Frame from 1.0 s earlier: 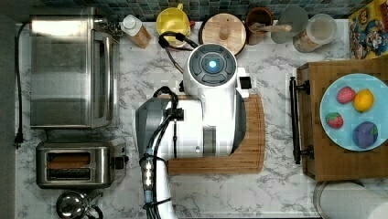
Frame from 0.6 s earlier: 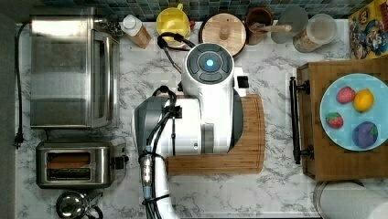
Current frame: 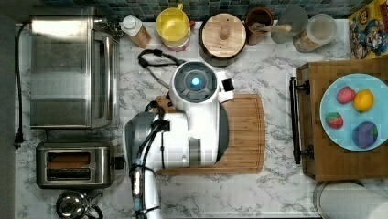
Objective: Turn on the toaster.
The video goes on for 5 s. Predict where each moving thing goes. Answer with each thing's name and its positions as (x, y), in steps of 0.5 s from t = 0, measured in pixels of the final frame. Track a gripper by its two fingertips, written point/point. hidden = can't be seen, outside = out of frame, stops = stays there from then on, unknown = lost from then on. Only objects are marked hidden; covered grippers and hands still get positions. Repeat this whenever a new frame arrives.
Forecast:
gripper: (192, 109)/(187, 106) (157, 121)/(152, 120) (132, 134)/(127, 133) (133, 148)/(127, 148) (125, 158)/(119, 159) (118, 160)/(113, 161) (121, 158)/(115, 158) (123, 156)/(118, 156) (125, 159)/(120, 160) (127, 158)/(122, 158) (128, 154)/(123, 154)

